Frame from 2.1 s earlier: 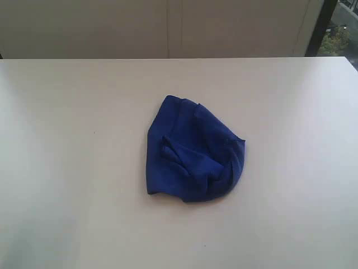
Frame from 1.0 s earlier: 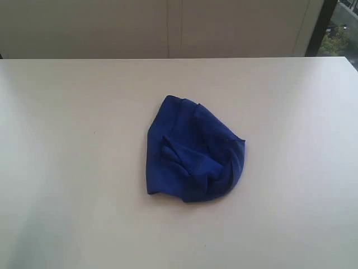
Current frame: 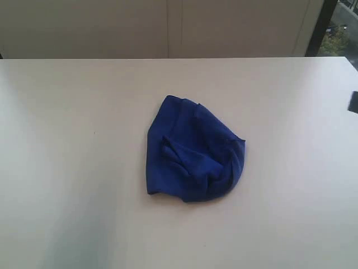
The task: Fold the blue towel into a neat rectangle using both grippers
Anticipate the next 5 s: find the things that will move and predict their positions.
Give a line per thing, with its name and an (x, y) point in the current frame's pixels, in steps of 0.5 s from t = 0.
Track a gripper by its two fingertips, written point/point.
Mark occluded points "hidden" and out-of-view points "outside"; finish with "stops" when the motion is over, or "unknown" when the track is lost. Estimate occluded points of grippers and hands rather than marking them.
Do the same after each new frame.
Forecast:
blue towel: (192, 154) (192, 154) (192, 154) (192, 154) (192, 154) (192, 154) (192, 154) (192, 152) (192, 148) (197, 145) (200, 153)
robot's left gripper: outside (44, 157)/(46, 156) (100, 130)/(102, 130) (102, 134)/(104, 134) (102, 134)/(104, 134) (102, 134)/(104, 134) (102, 135)/(104, 135) (103, 135)/(104, 135) (103, 135)/(104, 135) (107, 135)/(109, 135) (141, 120)/(143, 119)
robot's right gripper: outside (260, 128)/(260, 128) (230, 136)/(235, 136) (218, 143)/(237, 143) (228, 146)/(229, 146) (226, 130)/(227, 130) (212, 150)/(228, 146) (216, 152)/(231, 146) (225, 146)/(226, 145) (273, 128)/(273, 128) (269, 154)/(270, 154)

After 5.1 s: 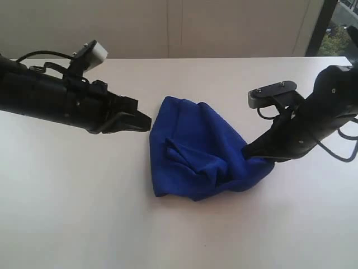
blue towel: (201, 154) (201, 154) (201, 154) (201, 154) (201, 154) (201, 154) (200, 154) (193, 148) (167, 131) (171, 142) (172, 173)
robot's left gripper: (148, 126)/(149, 126) (170, 140)/(172, 139) (177, 129)/(179, 129) (158, 135)/(160, 135) (159, 136)/(176, 132) (164, 141)/(180, 135) (171, 136)/(173, 135) (136, 89)/(138, 88) (24, 39)/(26, 40) outside outside
robot's right gripper: (267, 158)/(267, 158) (263, 164)/(264, 164) (263, 162)/(263, 162) (262, 159)/(262, 159) (262, 162)/(263, 162) (262, 162)/(263, 161) (262, 162)/(263, 161) (266, 131)/(267, 131) (319, 78)/(320, 77) outside outside

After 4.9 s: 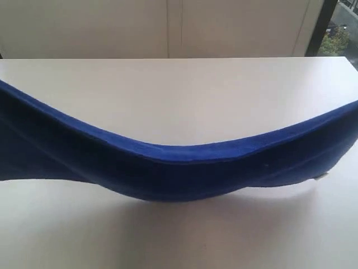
blue towel: (171, 160) (178, 224) (180, 221) (175, 195) (175, 180) (176, 93) (179, 241) (174, 213) (169, 186) (166, 173) (164, 174)
robot's left gripper: outside outside outside (41, 100)/(43, 100) (37, 93)/(39, 93) outside outside outside (37, 93)/(39, 92) (31, 95)/(33, 95) (27, 100)/(39, 95)
robot's right gripper: outside outside (350, 94)/(351, 94) (304, 93)/(304, 93) (310, 85)/(311, 85) outside outside (337, 90)/(338, 90) (297, 97)/(297, 97) (296, 95)/(297, 95) (287, 92)/(305, 94)

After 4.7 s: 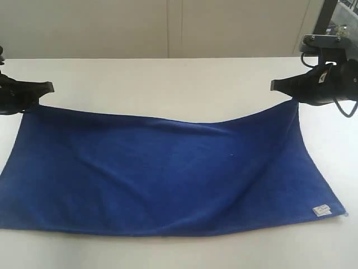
robot's left gripper: (33, 98)/(35, 98) (21, 102)/(44, 92) (34, 89)/(38, 88) (54, 100)/(56, 100) (62, 118)/(64, 118) (61, 118)/(62, 118) (47, 122)/(49, 122) (47, 122)/(49, 122) (27, 101)/(29, 101) (19, 169)/(21, 169) (6, 184)/(9, 184)
robot's right gripper: (296, 95)/(297, 95) (286, 93)/(307, 95) (313, 97)/(316, 97) (301, 130)/(301, 130) (301, 153)/(301, 153) (316, 187)/(316, 187) (333, 208)/(333, 208) (338, 202)/(338, 202) (328, 152)/(328, 152) (313, 152)/(314, 152) (313, 151)/(313, 151)

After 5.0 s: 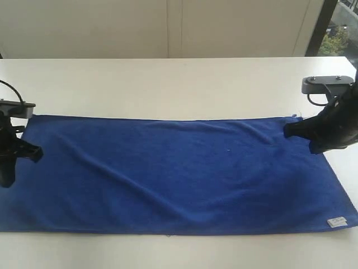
robot's left gripper: (6, 184)/(9, 184) outside/(2, 195) outside outside outside outside (19, 180)/(21, 181) (25, 208)/(27, 208) (9, 217)/(11, 217) (36, 156)/(38, 157) outside
robot's right gripper: (313, 151)/(313, 151) (311, 162)/(311, 162) (312, 162)/(312, 162) (312, 162)/(313, 162) (312, 162)/(313, 162) (312, 161)/(312, 161) (312, 160)/(312, 160) (312, 160)/(312, 160) (312, 160)/(312, 160) (317, 144)/(317, 144) (353, 97)/(353, 97)

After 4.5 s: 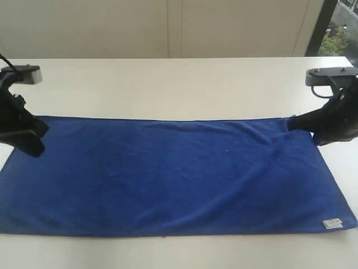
blue towel: (167, 178) (167, 178) (167, 178) (167, 178) (167, 178) (167, 178) (188, 174) (229, 169) (235, 159) (211, 154) (187, 159)
robot's left gripper: (36, 156)/(38, 157) outside outside stops
robot's right gripper: (317, 144)/(317, 144) (353, 97)/(353, 97) (339, 141)/(339, 141) (311, 147)/(323, 148) (308, 161)/(327, 161) (310, 168)/(327, 167) (324, 160)/(325, 160) outside outside (291, 34)/(292, 34) (153, 67)/(154, 67)

